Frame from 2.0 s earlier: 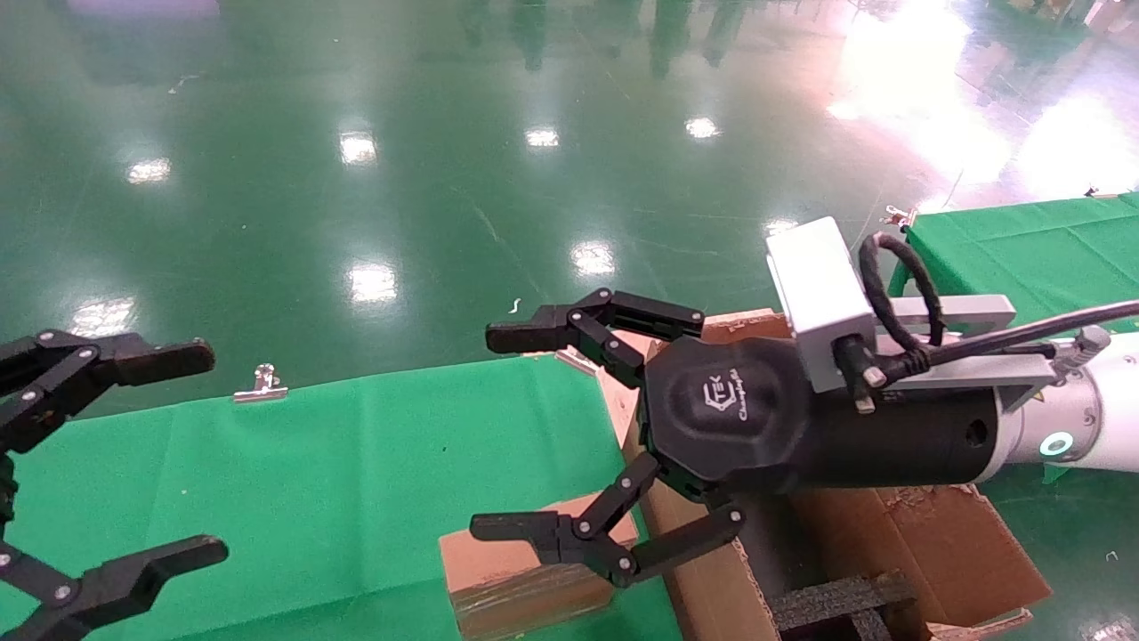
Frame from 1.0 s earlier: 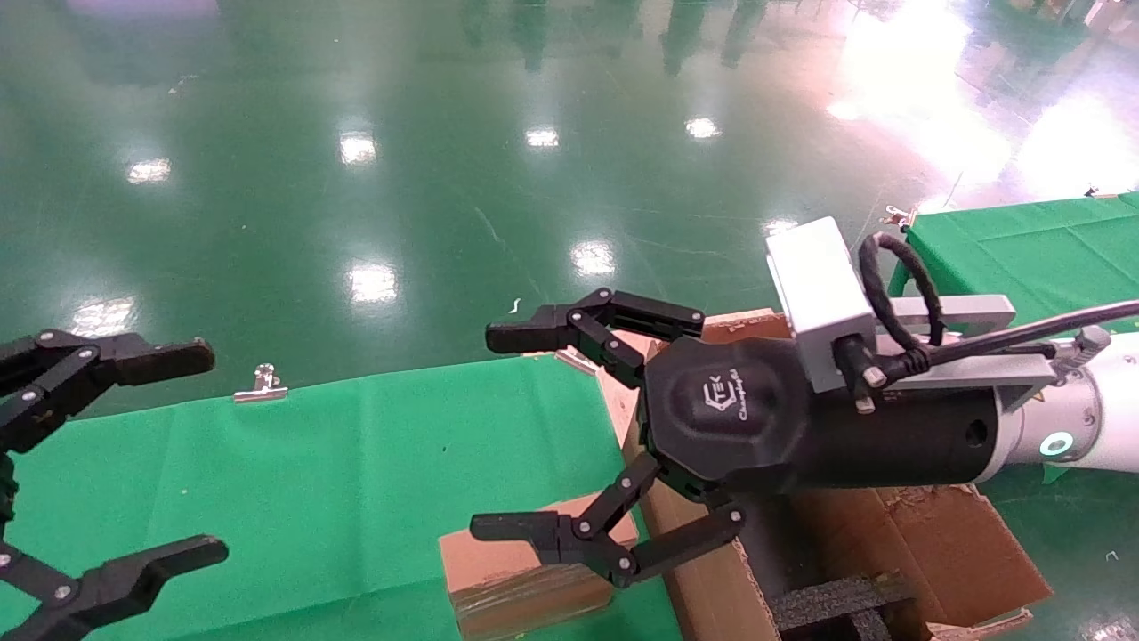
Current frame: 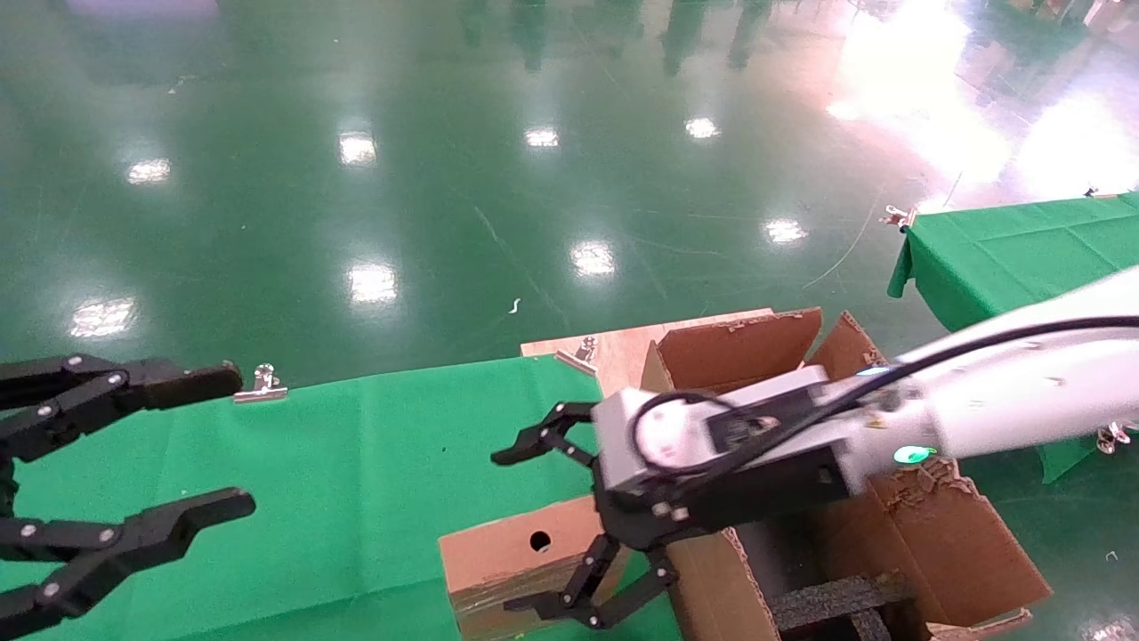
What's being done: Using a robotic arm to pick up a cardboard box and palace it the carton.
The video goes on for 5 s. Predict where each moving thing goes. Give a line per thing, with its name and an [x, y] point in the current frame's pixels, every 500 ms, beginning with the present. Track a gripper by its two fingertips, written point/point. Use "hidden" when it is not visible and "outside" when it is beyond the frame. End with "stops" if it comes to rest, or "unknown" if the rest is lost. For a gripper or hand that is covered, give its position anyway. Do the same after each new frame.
small brown cardboard box: [536, 570] [536, 570] [536, 570] [535, 558] [531, 499] [527, 441] [528, 372] [607, 299] [760, 304] [845, 346] [853, 380]
robot's left gripper: [150, 514]/[138, 391] [165, 471]/[159, 420] [166, 450]/[165, 438] [166, 455]/[164, 434] [160, 490]/[151, 406] [140, 529]/[127, 382] [128, 546]/[114, 374] stops
robot's right gripper: [512, 583]/[500, 468] [536, 579]/[513, 487] [577, 569]/[541, 490] [577, 564]/[542, 490] [567, 557]/[543, 505] [554, 518]/[543, 494] [560, 360]/[552, 341] [627, 293]/[620, 274] [809, 291]/[804, 274] [878, 330]/[874, 314] [878, 371]/[879, 357]

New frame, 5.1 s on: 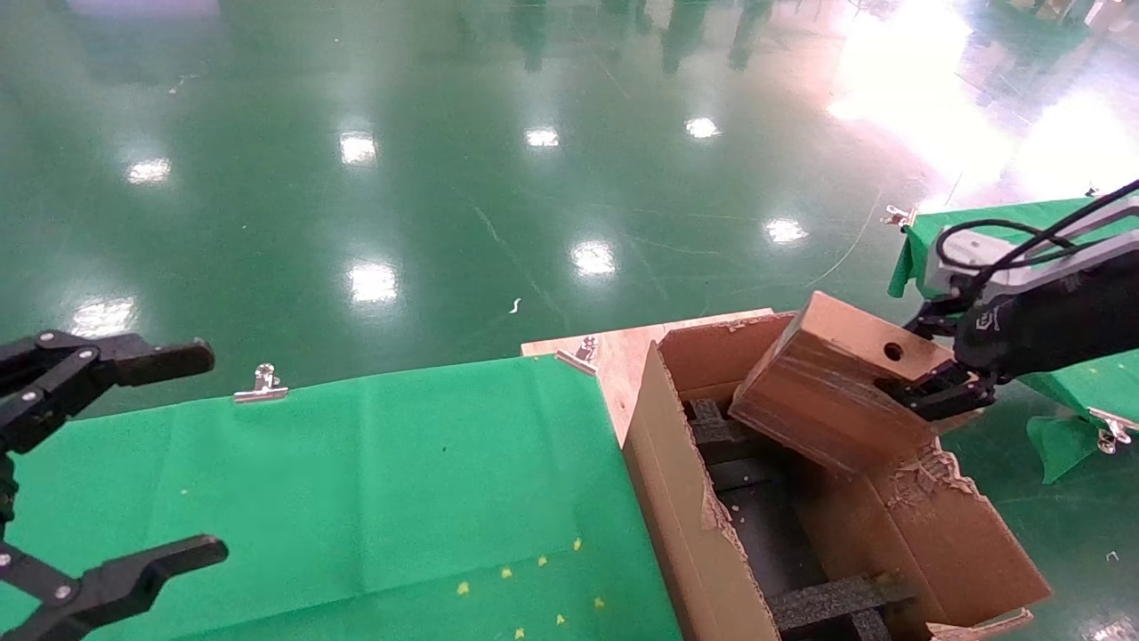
small brown cardboard box: [854, 386] [878, 406] [881, 410] [906, 447] [893, 461] [874, 468] [859, 476] [845, 483] [836, 488] stops
robot's right gripper: [881, 377]/[884, 364] [896, 384]/[904, 378] [903, 386]/[911, 382] [922, 419]/[932, 415] [907, 434]/[916, 431] [877, 442]/[886, 439] [840, 456]/[849, 452] [829, 476]/[837, 473] [818, 483]/[825, 479] [816, 485]/[823, 481] [813, 480]/[830, 472]

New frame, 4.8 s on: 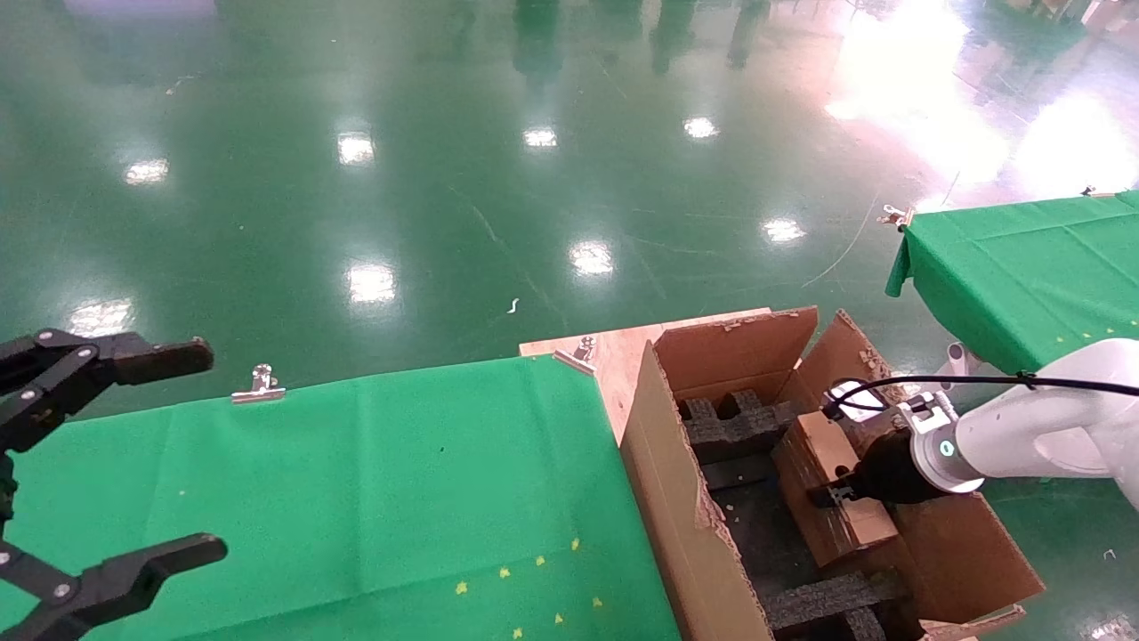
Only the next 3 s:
small brown cardboard box: [833, 490] [843, 497] [841, 508] [832, 520] stops
robot's right gripper: [814, 484]/[825, 478] [814, 464]/[840, 450] [807, 399]/[850, 377] [758, 314]/[804, 282] [705, 295]/[747, 261] [659, 316]/[697, 278] [573, 352]/[605, 301]

